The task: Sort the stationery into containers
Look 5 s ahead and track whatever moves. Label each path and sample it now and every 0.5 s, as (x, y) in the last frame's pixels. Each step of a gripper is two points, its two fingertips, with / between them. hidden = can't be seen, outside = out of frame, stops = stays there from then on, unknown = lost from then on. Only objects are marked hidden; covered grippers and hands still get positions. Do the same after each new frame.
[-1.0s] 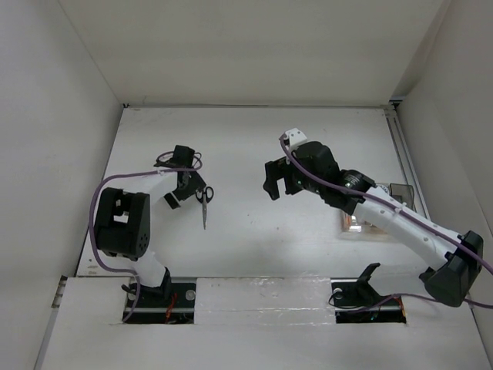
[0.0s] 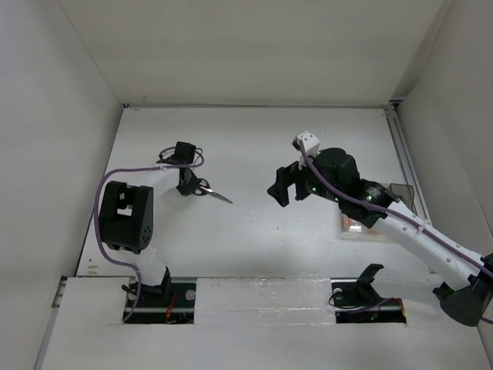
black-handled scissors: (210, 191) (228, 189) (249, 181) (260, 178) (268, 178) (281, 173) hidden (398, 178) (401, 188) (404, 193) (404, 196)
robot's left gripper: (193, 191)/(194, 191) (223, 172)/(224, 171) (243, 166)/(244, 166) (247, 165)/(247, 165) (250, 165)/(250, 165) (209, 170)/(238, 167) (187, 188)/(217, 184) (180, 184)/(210, 178) stops
robot's right gripper: (267, 189)/(289, 175) (271, 185)/(285, 173) (265, 181)/(273, 174) (256, 180)/(261, 176) (254, 175)/(254, 175) (297, 161)/(299, 160) (378, 163)/(381, 163) (391, 175)/(394, 174) (408, 196)/(411, 195) (401, 190)/(404, 189) (402, 189)/(405, 189)

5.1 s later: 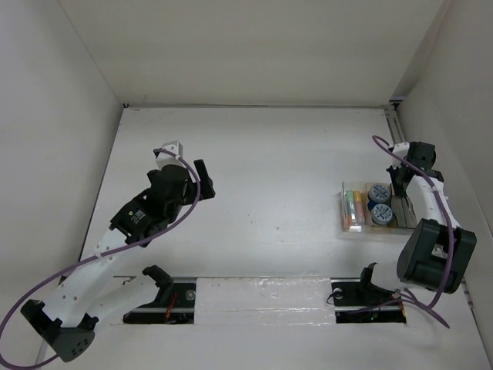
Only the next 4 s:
robot's left gripper: (181, 186)/(211, 181) (181, 186)/(211, 181) (181, 186)/(211, 181) (181, 186)/(211, 180) (176, 186)/(206, 179) (145, 188)/(175, 174) (131, 213)/(156, 206) (133, 214)/(159, 208) (135, 213)/(160, 207)
robot's right gripper: (402, 193)/(404, 192) (399, 197)/(401, 196) (394, 197)/(408, 194) (398, 170)/(428, 167) (353, 124)/(383, 117) (322, 181)/(349, 168) (328, 235)/(343, 216) (329, 238)/(344, 218) (327, 234)/(343, 214)

